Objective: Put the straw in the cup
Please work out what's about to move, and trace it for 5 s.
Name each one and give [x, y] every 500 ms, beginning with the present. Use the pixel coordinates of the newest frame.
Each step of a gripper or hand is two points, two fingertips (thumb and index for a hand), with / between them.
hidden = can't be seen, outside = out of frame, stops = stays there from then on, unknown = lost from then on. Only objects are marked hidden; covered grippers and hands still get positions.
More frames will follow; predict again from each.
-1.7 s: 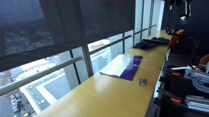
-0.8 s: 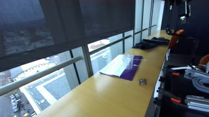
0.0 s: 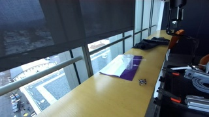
human hand: outside [205, 49]/[202, 51] [205, 52]/[201, 53] [204, 54]/[200, 56] [203, 57]/[199, 58] [203, 57]/[199, 59] [203, 58]/[198, 61] [202, 59]/[198, 62] [203, 59]/[199, 62] [205, 57]/[201, 59] [207, 53]/[203, 55]
gripper: [178, 27]/[175, 28] [155, 38]/[152, 40] [144, 43]/[140, 46] [136, 48]/[133, 50] [134, 54]/[130, 56] [138, 56]/[134, 59] [138, 57]/[135, 59] [136, 60]/[134, 62] [135, 61]/[134, 62] [134, 61]/[134, 61] [131, 58]/[131, 58]

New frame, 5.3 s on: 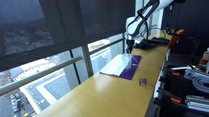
clear plastic straw: [133, 57] [132, 54] [132, 54] [130, 55] [127, 59] [126, 62] [124, 63] stops
human hand: [208, 51]/[205, 53] [208, 50]/[205, 52] [208, 51]/[205, 53] [208, 52]/[204, 54] [207, 54]/[203, 56] [202, 57]/[198, 59] [199, 59]/[195, 61] [199, 60]/[195, 63] [199, 61]/[195, 63] [201, 61]/[197, 63] [202, 61]/[197, 63]
gripper: [130, 55]/[129, 56] [128, 49]/[127, 49] [130, 48]/[129, 48] [133, 49]/[133, 50] [135, 48]/[133, 51] [137, 51]/[134, 54] [131, 54]/[127, 57] [123, 57]/[119, 61] [119, 59]/[115, 62] [118, 61]/[115, 64] [117, 62]/[115, 64]

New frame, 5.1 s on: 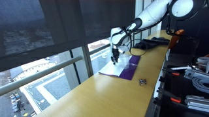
clear plastic straw: [124, 63] [123, 64] [122, 61] [119, 51] [117, 44] [118, 45] [122, 47] [127, 46] [126, 39] [125, 37] [126, 40]
gripper: [117, 62]/[115, 64] [115, 63]/[115, 63] [115, 63]/[115, 63] [113, 51]/[113, 51] [110, 38]/[110, 38] [112, 37]/[112, 37] [116, 37]/[116, 37] [120, 36]/[120, 36] [119, 30]/[119, 30] [118, 24]/[118, 24] [119, 31]/[119, 31]

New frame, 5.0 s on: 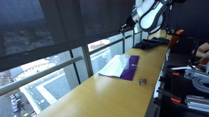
clear plastic straw: [126, 40] [118, 44] [117, 45] [116, 46] [115, 47] [116, 48] [118, 47] [120, 47] [120, 48] stops
gripper: [119, 31]/[119, 31] [112, 35]/[112, 35] [108, 38]/[108, 38] [108, 38]/[108, 38] [109, 38]/[108, 38] [109, 39]/[109, 40] [111, 38]/[111, 38] [113, 37]/[113, 37] [113, 38]/[113, 38] [112, 39]/[112, 39] [112, 40]/[112, 40]

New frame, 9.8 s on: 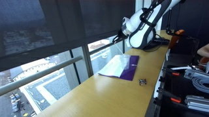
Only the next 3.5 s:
clear plastic straw: [121, 51] [122, 52] [124, 54] [130, 59] stops
clear plastic cup: [125, 62] [126, 62] [127, 62] stops
gripper: [113, 42]/[113, 42] [114, 44]/[114, 44] [117, 46]/[116, 46] [123, 43]/[121, 45] [131, 37]/[126, 42] [139, 37]/[133, 42] [144, 36]/[140, 41] [149, 31]/[147, 36]

